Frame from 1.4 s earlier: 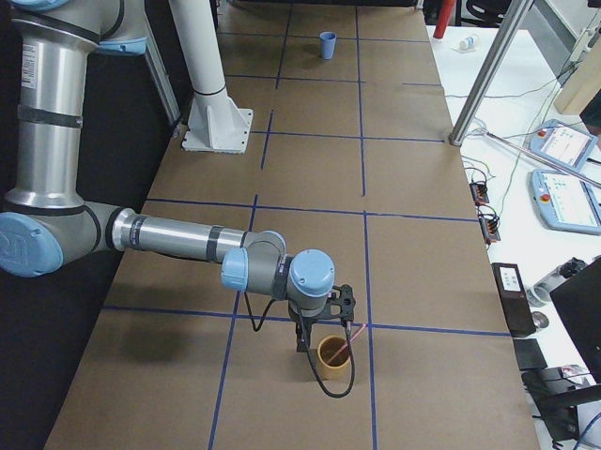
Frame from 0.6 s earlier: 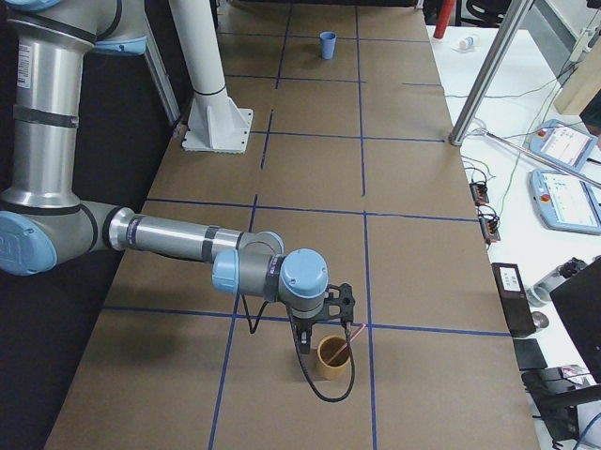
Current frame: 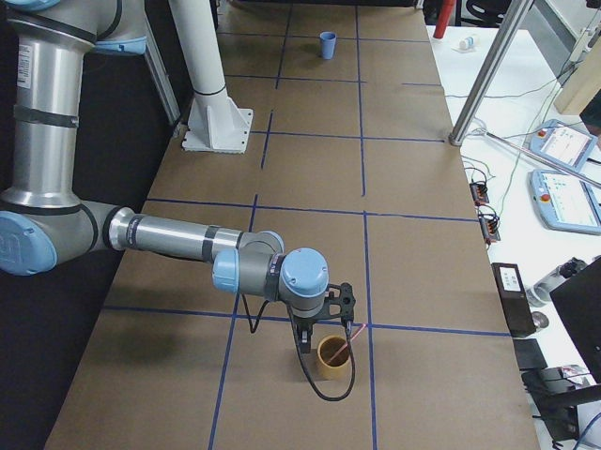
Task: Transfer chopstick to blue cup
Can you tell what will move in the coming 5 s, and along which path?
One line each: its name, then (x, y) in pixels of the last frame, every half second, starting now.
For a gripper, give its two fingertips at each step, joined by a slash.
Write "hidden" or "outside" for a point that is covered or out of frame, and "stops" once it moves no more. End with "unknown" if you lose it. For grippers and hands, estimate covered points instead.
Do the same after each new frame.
blue cup: (328, 45) (328, 45) (328, 45) (328, 51) (329, 77) (330, 99) (329, 112) (329, 125) stops
robot's left gripper: outside/(327, 5) (329, 16)/(329, 23) (326, 30)/(327, 38) (326, 37)/(326, 41) (336, 49)/(336, 49) (326, 97)/(326, 97) (326, 114)/(327, 114) (326, 116)/(326, 117) (326, 99)/(331, 106) (330, 86)/(337, 93) (330, 84)/(337, 91)
robot's right gripper: (306, 307)/(307, 342) (308, 303)/(310, 338) (308, 300)/(310, 335) (309, 297)/(310, 332) (309, 293)/(311, 328) (310, 293)/(312, 327) (312, 291)/(315, 326) (312, 291)/(316, 326) (314, 301)/(319, 336) (337, 319)/(347, 353) (344, 314)/(355, 347)

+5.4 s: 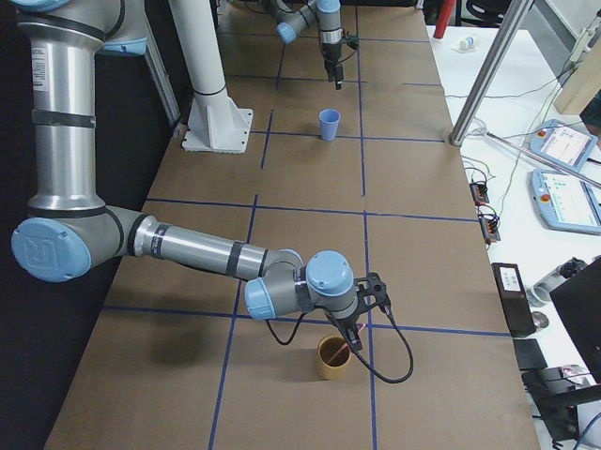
pink chopstick: (344, 347) (344, 345) (344, 343) (347, 319) (353, 271) (349, 216) (342, 160) (336, 104) (335, 93) (336, 95) (336, 103)
robot's left gripper: (330, 84)/(337, 91) (330, 83)/(337, 91) (330, 83)/(337, 91) (330, 83)/(337, 91) (330, 81)/(337, 88) (329, 63)/(333, 70) (333, 46)/(335, 55) stops
robot's right gripper: (344, 314)/(355, 343) (354, 322)/(359, 334) (359, 325)/(361, 328) (370, 315)/(371, 319) (376, 261)/(377, 265) (369, 160)/(370, 163) (363, 90)/(363, 93) (348, 80)/(348, 83) (352, 87)/(352, 90) (350, 92)/(350, 94) (348, 92)/(348, 100)

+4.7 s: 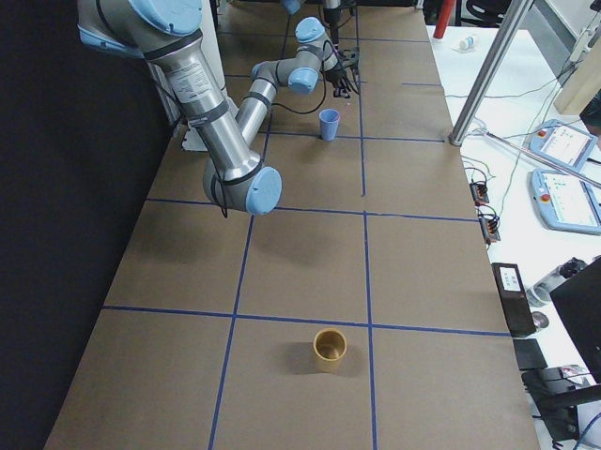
pink chopstick: (336, 97) (336, 108) (335, 118) hidden hidden (337, 119) stops
robot's left gripper: (333, 43)/(335, 52) (333, 43)/(334, 52) (331, 37)/(330, 47) (334, 10)/(331, 19) outside outside stops
robot's right gripper: (348, 93)/(348, 97) (349, 88)/(348, 102) (358, 111)/(357, 135) (359, 200)/(368, 226) (339, 292)/(353, 325) (312, 314)/(322, 349) (313, 303)/(321, 336) (313, 300)/(321, 333) (313, 299)/(321, 332) (317, 299)/(323, 332) (319, 300)/(323, 333)

